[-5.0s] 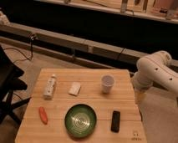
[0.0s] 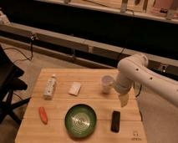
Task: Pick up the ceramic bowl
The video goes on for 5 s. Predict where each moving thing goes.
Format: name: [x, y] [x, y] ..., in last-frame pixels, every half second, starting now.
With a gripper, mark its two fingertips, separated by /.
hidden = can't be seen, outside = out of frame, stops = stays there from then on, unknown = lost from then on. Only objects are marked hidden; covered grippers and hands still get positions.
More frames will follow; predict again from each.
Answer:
robot's right gripper: [122, 105]/[106, 89] [121, 108]/[100, 98] [118, 109]/[98, 98] [116, 111]/[96, 101] [115, 112]/[95, 104] [114, 113]/[94, 106] [112, 114]/[92, 108] [111, 116]/[92, 110] [110, 116]/[91, 111] stops

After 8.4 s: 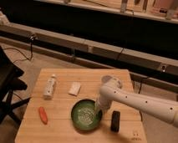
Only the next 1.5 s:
green ceramic bowl: [86, 115] [86, 111] [86, 107] [85, 102]
robot's right gripper: [100, 113]/[98, 113] [99, 109]/[98, 109] [100, 107]/[99, 107] [101, 103]/[100, 102]

